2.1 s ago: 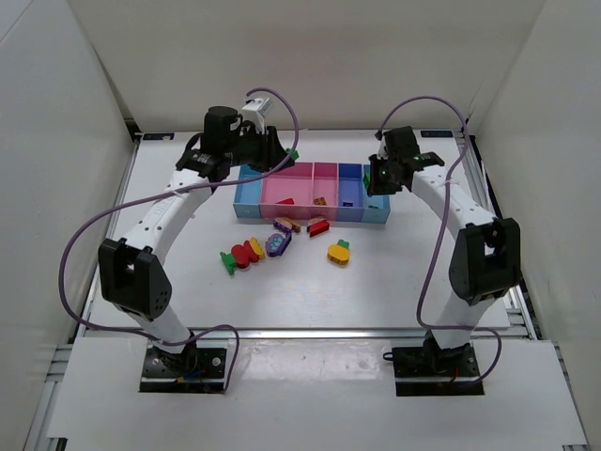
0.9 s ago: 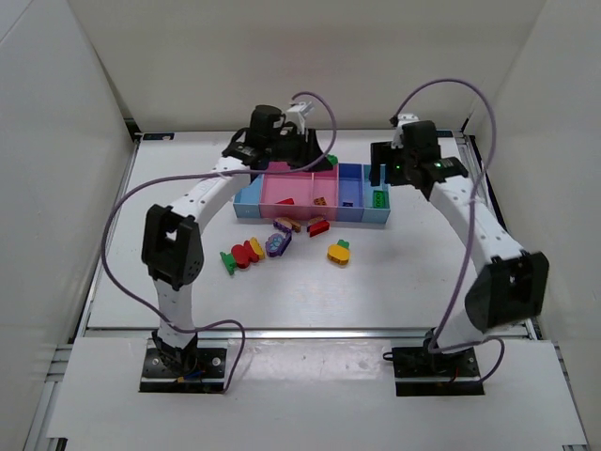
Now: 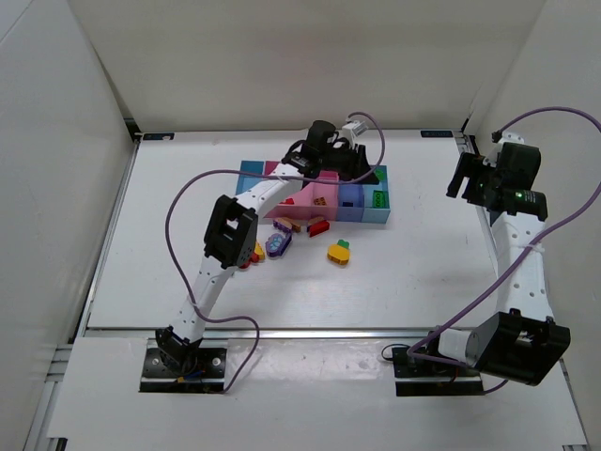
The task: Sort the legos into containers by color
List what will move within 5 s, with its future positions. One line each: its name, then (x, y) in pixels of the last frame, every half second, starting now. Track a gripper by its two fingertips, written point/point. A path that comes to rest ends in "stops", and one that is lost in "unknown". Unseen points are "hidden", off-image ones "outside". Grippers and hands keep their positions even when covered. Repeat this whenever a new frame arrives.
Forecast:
chunky green lego brick: (378, 176) (376, 183) (374, 191) (373, 196) (373, 196) (373, 196) (373, 196) (373, 196) (373, 196) (373, 196) hidden
robot's left gripper: (374, 180)/(379, 182) (384, 182)/(389, 185) (379, 176)/(390, 182) (359, 158)/(372, 162) (264, 109)/(278, 111) (247, 148)/(259, 148) (237, 147)/(250, 148) (234, 147)/(247, 146) stops
robot's right gripper: (451, 187)/(483, 194) (452, 190)/(483, 198) (451, 191)/(481, 199) (418, 207)/(445, 203) (373, 253)/(373, 226) (377, 225)/(370, 206) (356, 247)/(346, 231) (359, 256)/(347, 241) (356, 251)/(344, 237) (352, 250)/(340, 235) (345, 254)/(334, 241)

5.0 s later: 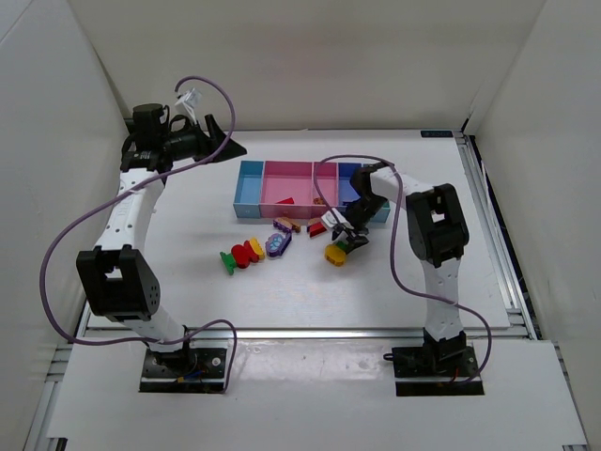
yellow oval lego piece: (335, 255) (331, 255) (317, 242) (288, 195) (289, 176) (287, 174) (280, 175) (279, 172) (272, 168) (252, 159) (242, 160)
small green square lego brick: (342, 246) (344, 250) hidden hidden hidden hidden (291, 176) (290, 174) (289, 173) hidden hidden
robot's left gripper: (232, 151)/(245, 149) (232, 159)/(245, 157) (236, 184)/(247, 179) (264, 189)/(274, 186) (259, 172)/(271, 174) (269, 172)/(275, 172) (274, 171)/(279, 172) (279, 172)/(281, 172) (274, 170)/(276, 169) (251, 160)/(254, 158) (232, 159)/(242, 158)
robot's right gripper: (345, 255)/(334, 242) (345, 260)/(338, 253) (324, 241)/(317, 233) (290, 182)/(288, 170) (299, 185)/(299, 173) (295, 179)/(297, 167) (288, 183)/(289, 171) (287, 181)/(288, 169) (287, 179)/(288, 167) (322, 176)/(326, 164) (347, 165)/(355, 158)

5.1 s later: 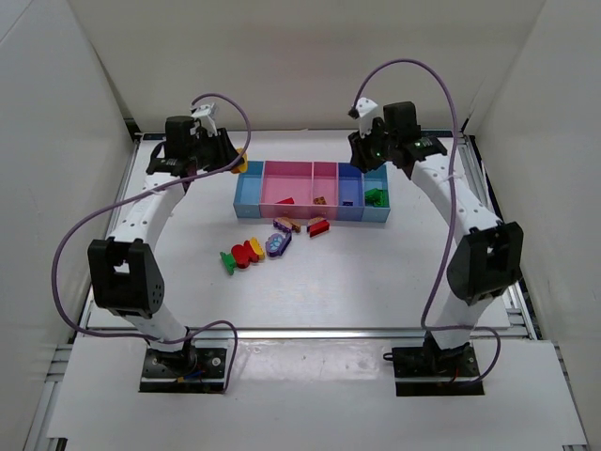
yellow oval lego piece: (239, 161) (237, 163) (239, 163) (245, 168) (253, 171) (249, 176) stops
robot's left gripper: (232, 160)/(242, 159) (231, 163)/(241, 162) (233, 162)/(243, 161) (244, 166)/(253, 166) (249, 169)/(259, 169) (240, 168)/(255, 168) (239, 179)/(254, 179) (223, 209)/(233, 216) (221, 240)/(223, 251) (222, 240)/(219, 253) (227, 252)/(222, 265)
robot's right gripper: (352, 163)/(361, 157) (372, 164)/(381, 163) (368, 172)/(386, 169) (368, 161)/(390, 158) (371, 156)/(393, 151) (367, 158)/(388, 152) (358, 178)/(374, 167) (341, 187)/(351, 171) (343, 190)/(352, 174) (345, 193)/(354, 176) (346, 194)/(356, 177)

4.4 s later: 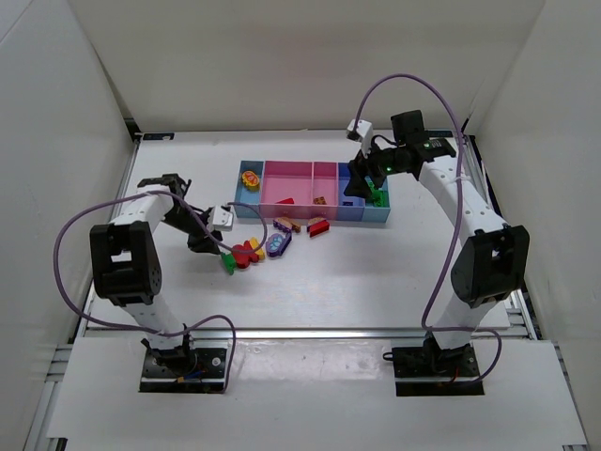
long flat green lego plate: (226, 263) (226, 263) (226, 263) (226, 263) (226, 263) (228, 265) (231, 270) (233, 271) (234, 268) (234, 259) (236, 245)
red lego stack with yellow and green ends: (246, 254) (246, 254) (246, 254) (246, 254) (246, 254) (246, 254) (245, 254) (246, 254) (245, 252) (243, 241) (243, 223)
robot's left gripper: (222, 241)/(220, 253) (226, 249)/(221, 262) (227, 252)/(222, 265) (227, 247)/(221, 260) (226, 249)/(221, 261) (226, 253)/(222, 262) (226, 261)/(223, 269) (229, 261)/(223, 271) (229, 265)/(227, 269) (228, 262)/(227, 265) (228, 240)/(227, 245)
robot's right gripper: (344, 193)/(354, 176) (346, 194)/(356, 177) (346, 194)/(356, 177) (346, 194)/(356, 177) (346, 193)/(355, 177) (345, 193)/(355, 177) (345, 193)/(355, 177) (345, 193)/(355, 177) (346, 193)/(356, 177) (344, 193)/(354, 178) (326, 187)/(337, 182)

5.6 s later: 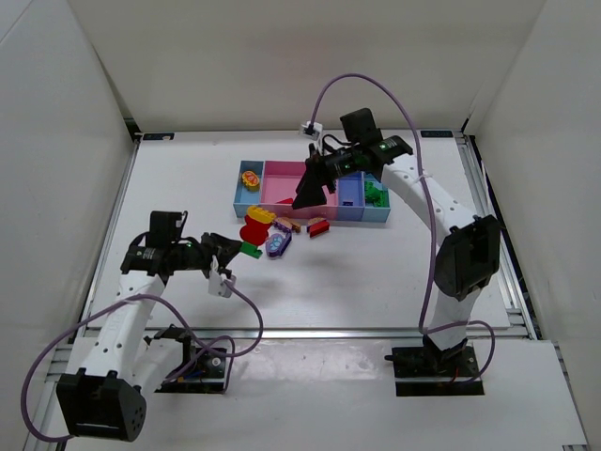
long flat green lego plate: (249, 251) (256, 254) (259, 257) (259, 256) (259, 253) (262, 252) (265, 252) (269, 255) (276, 264) (293, 201) (346, 151)
red lego stack with yellow and green ends: (256, 227) (264, 231) (268, 234) (269, 233) (269, 231) (270, 229) (274, 230) (280, 224) (298, 202) (338, 186) (404, 175)
robot's left gripper: (241, 244)/(240, 249) (249, 248)/(248, 253) (252, 251)/(251, 255) (253, 249)/(251, 253) (253, 246)/(252, 251) (255, 246)/(254, 250) (259, 245)/(257, 250) (262, 247)/(261, 251) (269, 259)/(267, 263) (287, 193)/(287, 198) (336, 153)/(338, 156)
robot's right gripper: (292, 205)/(296, 191) (287, 217)/(288, 203) (278, 214)/(280, 206) (275, 219)/(278, 212) (277, 219)/(282, 212) (269, 227)/(273, 220) (268, 229)/(270, 226) (273, 227)/(275, 224) (292, 200)/(295, 198) (338, 180)/(344, 177) (398, 169)/(408, 170)

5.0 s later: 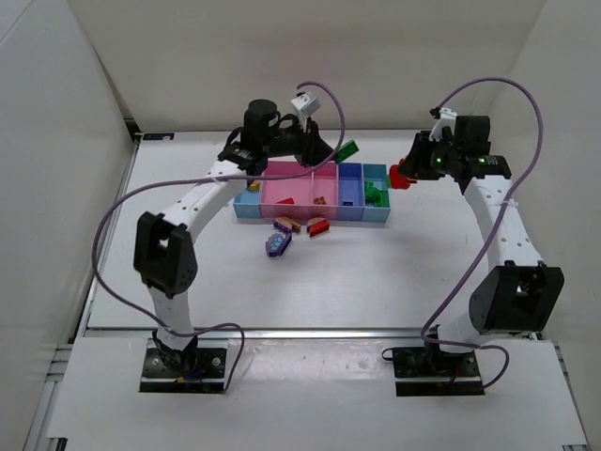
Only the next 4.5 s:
long flat green lego plate: (346, 151) (369, 162) (376, 164) (369, 171) (372, 182) stops
red lego stack with yellow and green ends: (404, 175) (427, 179) (434, 184) (435, 187) (433, 186) (417, 183) (392, 181) (367, 181) (363, 177) (360, 177)
robot's left gripper: (336, 153)/(338, 156) (362, 166)/(365, 166) (368, 168)/(372, 168) (363, 175)/(367, 175) (361, 177)/(378, 181) (358, 176)/(366, 180) (345, 174)/(344, 177) (344, 178)/(341, 180) (347, 181)/(344, 184) (349, 185)/(348, 186)
robot's right gripper: (398, 169)/(408, 170) (425, 172)/(436, 174) (434, 176)/(444, 179) (435, 179)/(445, 182) (433, 178)/(443, 181) (417, 176)/(426, 178) (389, 169)/(392, 171) (365, 175)/(367, 176) (363, 170)/(365, 171) (358, 170)/(360, 171)

